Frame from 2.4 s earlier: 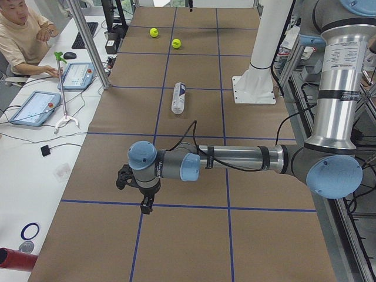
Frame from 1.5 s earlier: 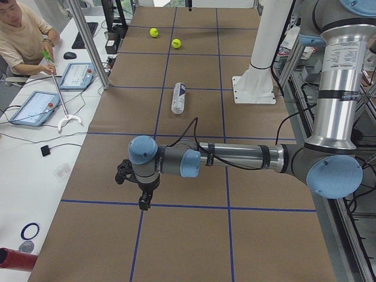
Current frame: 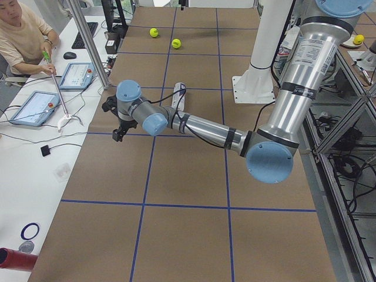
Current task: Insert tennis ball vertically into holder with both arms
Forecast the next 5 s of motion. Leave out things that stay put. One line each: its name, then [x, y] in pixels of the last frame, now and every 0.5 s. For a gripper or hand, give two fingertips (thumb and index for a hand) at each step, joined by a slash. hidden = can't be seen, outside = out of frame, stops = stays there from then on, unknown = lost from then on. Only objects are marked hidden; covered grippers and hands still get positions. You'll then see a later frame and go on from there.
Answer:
green-handled reacher stick: [59, 92] [59, 92] [63, 91] [68, 91] stops
hand on the left: [53, 67]/[56, 72] [53, 68]/[56, 73] [52, 67]/[55, 72] [51, 65]/[54, 72] [49, 56]/[52, 62] [46, 46]/[51, 51] [44, 40]/[48, 44] [36, 55]/[38, 60] [28, 70]/[27, 76] [20, 85]/[18, 91] [19, 85]/[17, 92]
hand on the right: [43, 51]/[48, 57] [43, 52]/[48, 58] [43, 50]/[48, 55] [43, 48]/[48, 53] [41, 46]/[43, 50] [38, 43]/[37, 47] [37, 41]/[33, 44] [40, 44]/[37, 47] [43, 46]/[42, 50] [46, 48]/[46, 53] [46, 48]/[46, 53]
robot's left gripper: [121, 142]/[134, 130] [135, 105]/[150, 98] [150, 85]/[164, 81] [166, 84]/[180, 83] [171, 82]/[185, 82] [174, 83]/[187, 84] [175, 86]/[188, 87] [176, 88]/[188, 89] stops

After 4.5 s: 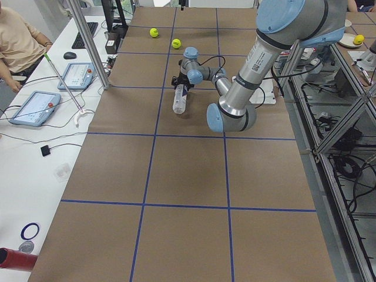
clear tennis ball can: [180, 99] [180, 98] [179, 93] [178, 77] [174, 61] [170, 45] [163, 56] [161, 64] [165, 69] [169, 73] [170, 74]
robot's left gripper: [175, 89]/[187, 90] [175, 89]/[187, 91] [175, 87]/[186, 88] [174, 63]/[184, 65] [171, 40]/[182, 40] [162, 28]/[173, 24] [153, 41]/[162, 35] [155, 57]/[164, 51] [160, 61]/[169, 55] [160, 62]/[169, 55] [160, 65]/[170, 58]

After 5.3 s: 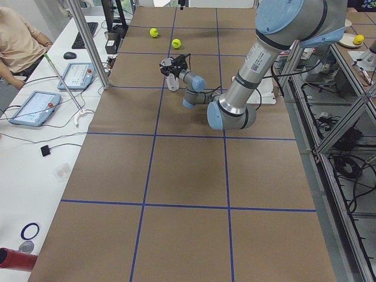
yellow tennis ball: [176, 43] [176, 43] [176, 43] [176, 43] [176, 43] [175, 44] [171, 45] [168, 47] [169, 48] [170, 49] [171, 52]
robot's right gripper: [182, 10]/[179, 4] [181, 10]/[179, 5] [178, 24]/[178, 19] [176, 40]/[176, 34] [177, 45]/[177, 39] [176, 47]/[176, 41] [171, 47]/[171, 43] [165, 47]/[167, 44] [164, 42]/[167, 39] [168, 49]/[171, 45] [169, 52]/[172, 48]

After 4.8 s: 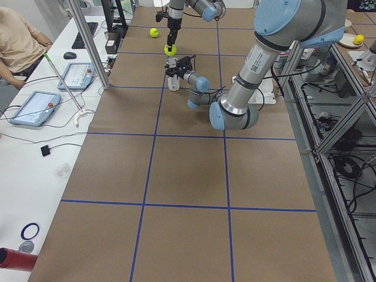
yellow tennis ball: [170, 50] [171, 54] [171, 58] stops
robot's right gripper: [169, 51]/[172, 47] [169, 52]/[173, 46] [168, 51]/[171, 45] [160, 40]/[160, 32] [147, 30]/[145, 22] [148, 31]/[145, 24] [152, 32]/[149, 24] [156, 35]/[152, 27] [156, 35]/[153, 29] [151, 34]/[150, 29] [150, 32]/[151, 29]

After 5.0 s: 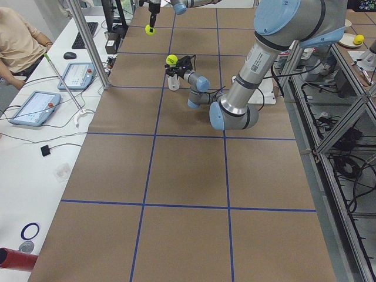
yellow tennis ball: [172, 60] [172, 60] [172, 60] [172, 67] [173, 76] [173, 84] stops
yellow tennis ball: [150, 30] [159, 35] [167, 40] [170, 45] [171, 49] [173, 53] [172, 56] [172, 59] [172, 67] [173, 76] [173, 76]
robot's right gripper: [151, 32]/[152, 29] [158, 31]/[160, 28] [167, 44]/[171, 40] [173, 54]/[175, 49] [173, 57]/[175, 52] [173, 57]/[175, 52] [172, 57]/[175, 50] [173, 57]/[174, 53] [171, 60]/[172, 57] [171, 54]/[171, 52] [163, 38]/[164, 31]

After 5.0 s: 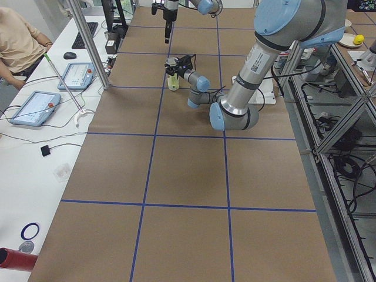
robot's left gripper: [165, 60]/[177, 54] [161, 55]/[173, 49] [153, 74]/[165, 68] [138, 103]/[151, 97] [117, 135]/[133, 128] [115, 176]/[130, 162] [133, 208]/[142, 188] [148, 219]/[154, 197] [157, 224]/[161, 202] stops
robot's right gripper: [163, 37]/[164, 30] [158, 26]/[157, 19] [159, 16]/[157, 9] [167, 8]/[165, 1] [177, 8]/[176, 2] [184, 7]/[183, 2] stops

